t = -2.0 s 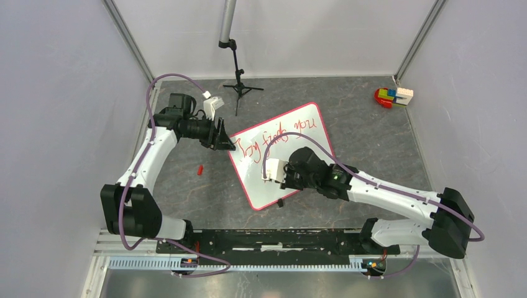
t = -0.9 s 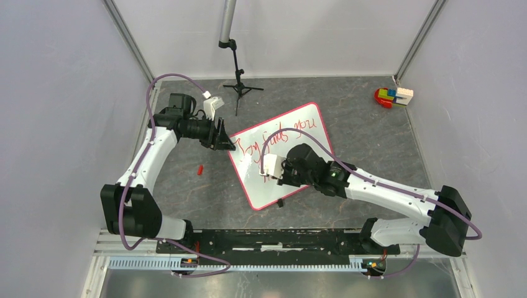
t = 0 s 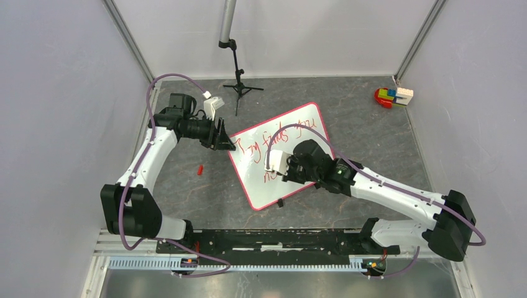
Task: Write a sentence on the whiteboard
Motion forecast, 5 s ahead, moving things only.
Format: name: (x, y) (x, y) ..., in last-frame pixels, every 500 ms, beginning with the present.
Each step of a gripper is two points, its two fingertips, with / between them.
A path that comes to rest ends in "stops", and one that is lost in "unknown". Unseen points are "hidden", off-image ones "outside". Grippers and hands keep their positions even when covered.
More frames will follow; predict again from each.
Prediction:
white marker pen: (278, 173) (279, 171) (280, 171) (281, 170) (283, 170) (285, 173) (284, 166) (290, 172) (288, 171) (292, 166) (297, 159)
robot's left gripper: (228, 144)/(235, 148) (228, 144)/(236, 148) (228, 144)/(236, 148) (228, 144)/(236, 148) (228, 144)/(236, 148) (228, 144)/(236, 148) (228, 144)/(236, 148) (228, 144)/(236, 148) (228, 144)/(235, 148) (222, 137)/(234, 143) (179, 145)/(195, 146)
robot's right gripper: (285, 171)/(285, 169) (287, 168)/(287, 167) (289, 172)/(290, 171) (291, 167)/(291, 166) (292, 168)/(292, 167) (294, 169)/(294, 168) (294, 162)/(295, 161) (300, 169)/(301, 168) (301, 168)/(301, 167) (297, 168)/(298, 167) (298, 160)/(299, 159)

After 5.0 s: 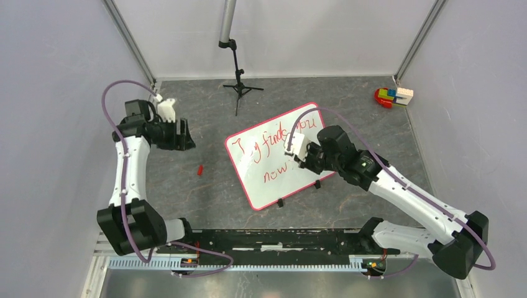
white marker pen: (297, 159) (296, 151) (295, 146) (292, 145) (284, 143) (276, 157) (274, 160) (274, 161) (273, 162) (274, 163) (276, 158)
red marker cap: (200, 170) hidden (200, 170) hidden (222, 139) (244, 164) (248, 165) (250, 166) (252, 166) (255, 166) hidden
robot's left gripper: (179, 144)/(195, 145) (191, 170)/(202, 174) (196, 171)/(205, 174) (194, 165)/(194, 165) (218, 139)/(218, 139) (242, 166)/(242, 166) (245, 167)/(245, 167) (247, 167)/(247, 167) (248, 167)/(248, 167) (253, 168)/(253, 168) (258, 164)/(259, 167)
robot's right gripper: (298, 160)/(299, 159) (295, 149)/(295, 148) (294, 145)/(295, 143) (291, 143)/(292, 141) (284, 141)/(285, 140) (277, 154)/(277, 153) (275, 158)/(275, 157) (274, 159)/(274, 158) stops

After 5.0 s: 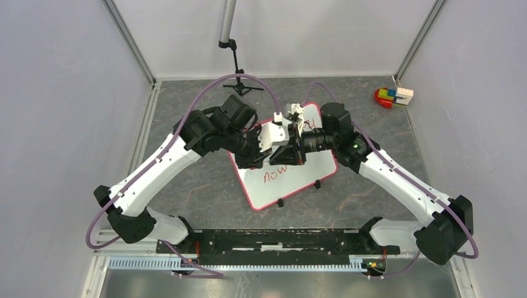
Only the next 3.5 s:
white marker pen: (276, 158) (279, 156) (278, 157) (279, 156) (272, 144) (217, 114) (194, 146) (193, 154)
red marker cap: hidden (260, 160) (259, 161) (260, 162) (255, 153) (205, 129) (184, 157) (184, 165)
robot's left gripper: (261, 160)/(262, 166) (245, 139)/(251, 158) (260, 163)/(260, 168) (263, 169)/(264, 171) (259, 156)/(259, 158) (202, 131)/(203, 132) (185, 162)/(187, 162) (181, 169)/(185, 170)
robot's right gripper: (270, 161)/(270, 159) (275, 154)/(275, 153) (272, 156)/(272, 155) (272, 158)/(272, 157) (277, 148)/(277, 137) (314, 118)/(323, 101) (327, 136)/(340, 121) (329, 140)/(343, 124)

